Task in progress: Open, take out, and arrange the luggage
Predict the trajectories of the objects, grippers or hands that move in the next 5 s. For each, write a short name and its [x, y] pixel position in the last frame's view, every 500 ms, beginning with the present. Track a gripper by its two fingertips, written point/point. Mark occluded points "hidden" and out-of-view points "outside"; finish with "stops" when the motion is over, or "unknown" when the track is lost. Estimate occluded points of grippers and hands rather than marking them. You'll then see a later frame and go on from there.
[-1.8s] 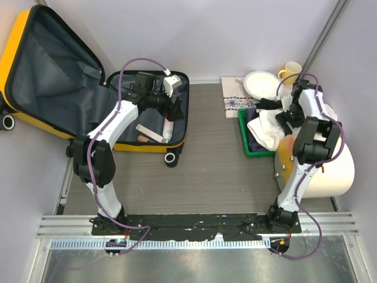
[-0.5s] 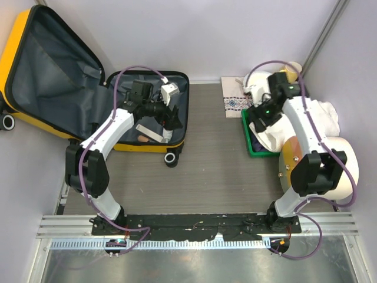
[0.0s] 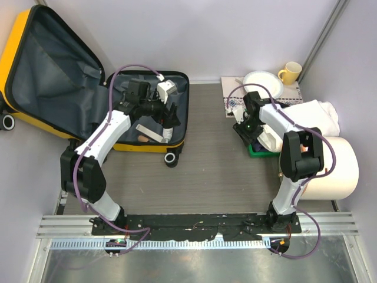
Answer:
cream rounded drawer cabinet: [319, 168] [319, 168] [319, 168] [319, 168] [316, 168] [299, 166] [293, 164] [295, 165] [298, 168] [290, 169] [288, 170]
grey-green drawer: [305, 174] [305, 174] [305, 174] [305, 174] [303, 174] [289, 173] [285, 169] [287, 171] [288, 173] [279, 172] [276, 174]
yellow drawer: [312, 168] [312, 168] [312, 168] [312, 168] [309, 168] [295, 167] [289, 165] [292, 166] [293, 168] [284, 167] [280, 169]
robot's left gripper: [170, 113]/[180, 123] [168, 117]/[179, 126] [169, 119]/[179, 129] [174, 121]/[184, 133] [179, 122]/[188, 134] [193, 133]/[200, 147] [212, 156]/[217, 168] [254, 153]/[261, 163] [265, 143]/[275, 152] [262, 135]/[273, 143] [246, 146]/[257, 157]
robot's right gripper: [247, 146]/[252, 141] [248, 143]/[255, 138] [260, 110]/[277, 100] [347, 129]/[371, 126] [357, 160]/[366, 157] [337, 167]/[344, 163] [325, 160]/[332, 156] [330, 182]/[344, 175] [345, 190]/[360, 181] [329, 204]/[342, 196] [315, 195]/[323, 186]

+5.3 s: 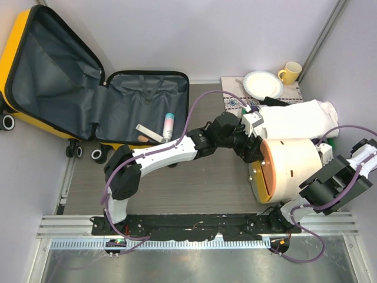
cream rounded drawer cabinet: [286, 171] [281, 170] [265, 171] [252, 168] [250, 166] [250, 166] [250, 166] [250, 166] [250, 166] [243, 169] [232, 174]
grey-green drawer: [275, 175] [272, 175] [256, 175] [244, 172] [243, 169] [243, 169] [243, 169] [243, 169] [243, 169] [242, 169] hidden
yellow drawer: [279, 171] [275, 171] [259, 171] [247, 167] [246, 164] [246, 164] [246, 164] [246, 164] [245, 164] [245, 164] hidden
robot's left gripper: [254, 146]/[264, 158] [235, 152]/[246, 163] [223, 150]/[233, 161] [220, 133]/[229, 142] [193, 140]/[196, 155] [197, 153]/[195, 168] [219, 154]/[218, 168] [221, 164]/[219, 175] [221, 166]/[221, 170] [213, 163]/[213, 166] [203, 165]/[203, 166]
robot's right gripper: [320, 190]/[325, 186] [301, 192]/[304, 191] [279, 188]/[283, 186] [275, 183]/[283, 176] [303, 149]/[316, 142] [277, 137]/[289, 127] [263, 146]/[271, 133] [261, 148]/[268, 135] [265, 144]/[272, 132] [268, 147]/[275, 135] [265, 153]/[275, 140]

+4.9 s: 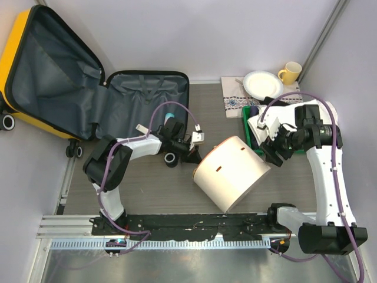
cream rounded drawer cabinet: [232, 174] [232, 174] [232, 171] [234, 167] [235, 164] stops
grey-green drawer: hidden hidden hidden [229, 169] [229, 169] [229, 168] [229, 167] [229, 167] [220, 167] [209, 167] [209, 167]
robot's left gripper: [202, 163]/[202, 163] [201, 158]/[201, 166] [199, 157]/[199, 166] [204, 159]/[204, 170] [202, 157]/[203, 168] [200, 160]/[200, 173] [206, 161]/[206, 173] [207, 167]/[207, 171] [199, 166]/[199, 170] [188, 165]/[188, 170] [164, 129]/[170, 145]
robot's right gripper: [267, 160]/[275, 147] [274, 161]/[281, 152] [269, 177]/[274, 169] [260, 158]/[265, 152] [262, 139]/[272, 133] [257, 129]/[270, 117] [243, 151]/[248, 134] [246, 153]/[250, 136] stops

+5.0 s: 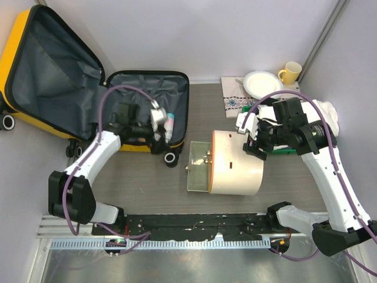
white, pink and teal bottle: [168, 127] [168, 127] [170, 128] [172, 129] [168, 114] [176, 126] [184, 139] [195, 153] [203, 170] [206, 173] [208, 173]
robot's left gripper: [167, 133]/[172, 150] [153, 113]/[169, 113] [162, 123]/[173, 121] [173, 129]/[176, 129] [165, 112]/[170, 109] [176, 126]/[182, 124] [185, 139]/[191, 138] [196, 151]/[202, 150] [192, 154]/[204, 153] [183, 149]/[183, 149] [194, 162]/[194, 162]

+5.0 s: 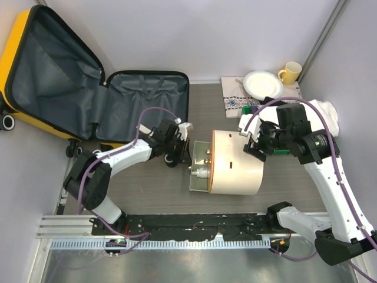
grey-green drawer: [212, 167] [228, 167] [229, 167] [229, 167] [229, 167] [229, 167] [229, 167] [229, 167] [228, 167] [225, 166] [224, 166]
yellow drawer: [232, 162] [232, 162] [232, 162] [232, 162] [232, 162] [232, 162] [232, 162] [225, 162] [210, 161] [207, 160] [206, 160]
robot's left gripper: [192, 163]/[192, 163] [205, 163]/[208, 164] [184, 137]/[188, 141] [154, 121]/[159, 131] [191, 154]/[190, 166] [210, 154]/[209, 163] [209, 158]/[208, 164] [204, 159]/[204, 162] [184, 155]/[184, 159] [150, 118]/[152, 131] [150, 124]/[147, 136]
robot's right gripper: [247, 152]/[252, 135] [247, 153]/[252, 135] [247, 152]/[252, 135] [246, 151]/[251, 134] [245, 151]/[250, 134] [244, 150]/[249, 133] [244, 149]/[249, 133] [244, 149]/[249, 133] [244, 147]/[249, 131] [246, 145]/[250, 129] [245, 143]/[251, 128]

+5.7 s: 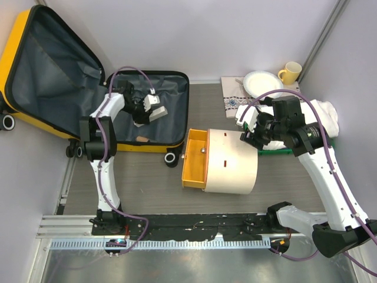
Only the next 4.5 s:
yellow drawer: [206, 160] [206, 160] [206, 160] [206, 160] [206, 160] [209, 160] [218, 161] [227, 162] stops
slim white box: [151, 117] [159, 113] [178, 125] [188, 139] hidden hidden hidden hidden hidden hidden
robot's left gripper: [149, 120]/[150, 123] [157, 117]/[159, 117] [181, 136]/[184, 135] [193, 152]/[197, 152] [186, 151]/[195, 150] [173, 151]/[173, 151] [197, 159]/[198, 160] [181, 144]/[189, 149] [147, 135]/[155, 139] [156, 142]/[162, 144]
robot's right gripper: [246, 142]/[251, 127] [246, 142]/[251, 126] [245, 141]/[251, 126] [246, 143]/[253, 129] [246, 147]/[254, 133] [246, 148]/[254, 133] [245, 148]/[253, 134] [244, 152]/[252, 135] [243, 160]/[252, 144] [243, 159]/[252, 143]

